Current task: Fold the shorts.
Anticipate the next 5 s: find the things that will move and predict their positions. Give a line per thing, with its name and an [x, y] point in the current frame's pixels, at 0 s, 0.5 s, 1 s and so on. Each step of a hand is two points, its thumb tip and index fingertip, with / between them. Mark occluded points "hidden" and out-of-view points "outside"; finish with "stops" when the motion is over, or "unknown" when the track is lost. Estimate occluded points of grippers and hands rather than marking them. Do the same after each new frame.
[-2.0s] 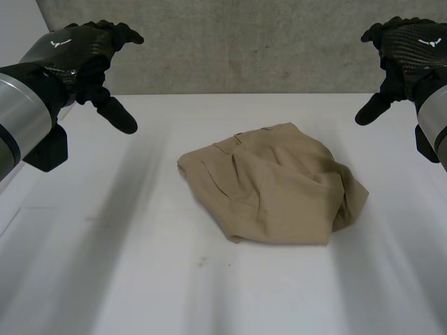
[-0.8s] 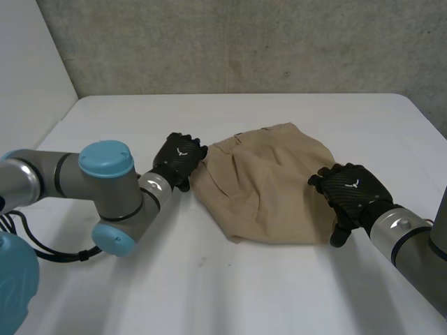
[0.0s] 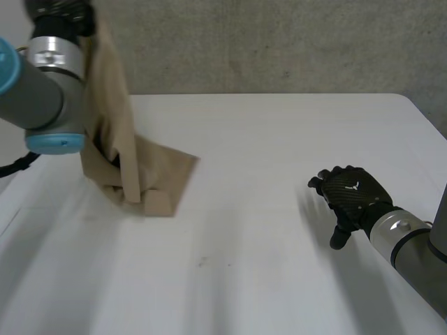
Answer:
khaki shorts: [126, 143] [207, 192] [207, 192] [197, 190] [215, 144] [199, 181] [192, 211] [192, 211] [207, 215] [218, 217] [225, 218]
left robot hand: [88, 32]/[94, 17] [282, 185]/[325, 119] [146, 195]/[159, 135] [166, 229]/[175, 200] [147, 115]/[157, 87] [149, 112]/[158, 61] [143, 173]/[153, 108] [140, 283]/[159, 244] [111, 247]/[127, 202] [112, 258]/[130, 213] [133, 301]/[156, 259]
right robot hand: [336, 245]/[310, 184] [355, 234]/[335, 172] [316, 203]/[286, 145] [297, 209]/[269, 177] [329, 102]/[309, 71] [293, 85]/[276, 18] [286, 204]/[259, 148] [263, 251]/[242, 214] [292, 228]/[272, 198] [308, 218]/[288, 191] [314, 218]/[296, 191]

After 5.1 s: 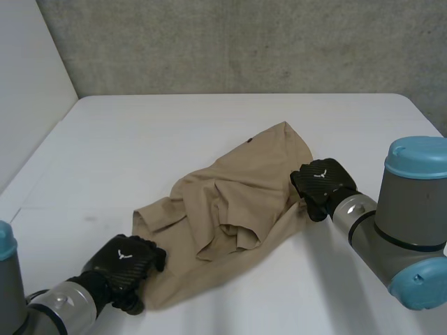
khaki shorts: [227, 218] [244, 216] [286, 220] [269, 212] [251, 204] [248, 207] [248, 207] [247, 202] [247, 176] [248, 150] [245, 145]
left robot hand: [137, 309]/[161, 268] [132, 255]/[148, 227] [134, 157]/[147, 133] [140, 163]/[154, 136] [147, 169]/[160, 139] [154, 195]/[167, 167] [151, 198]/[164, 171] [142, 189]/[154, 163] [127, 164]/[140, 135] [112, 139]/[126, 107] [115, 151]/[130, 120]
right robot hand: [316, 218]/[298, 191] [327, 195]/[308, 169] [355, 138]/[334, 114] [348, 158]/[328, 135] [341, 178]/[323, 156] [340, 195]/[318, 149] [323, 239]/[304, 200] [324, 226]/[309, 199] [347, 171]/[333, 147] [369, 116]/[356, 95] [366, 120]/[351, 99]

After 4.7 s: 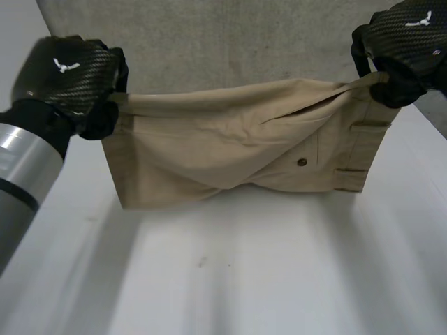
khaki shorts: [248, 140] [244, 149] [239, 158] [236, 171] [234, 202] [234, 215] [229, 213] [248, 208] [245, 202] [243, 196] [243, 191]
left robot hand: [106, 128]/[121, 96] [121, 166]/[136, 136] [137, 203]/[152, 175] [147, 233]/[163, 207] [139, 233]/[159, 206] [138, 224]/[156, 200] [135, 238]/[155, 213] [157, 200]/[175, 176] [160, 202]/[176, 160] [162, 203]/[177, 144] [163, 208]/[177, 134]
right robot hand: [379, 94]/[365, 75] [358, 137]/[342, 116] [338, 180]/[319, 157] [323, 220]/[302, 194] [334, 244]/[311, 211] [326, 298]/[294, 243] [345, 283]/[317, 252] [346, 198]/[322, 173] [341, 205]/[322, 178] [337, 212]/[321, 183] [339, 211]/[327, 194]

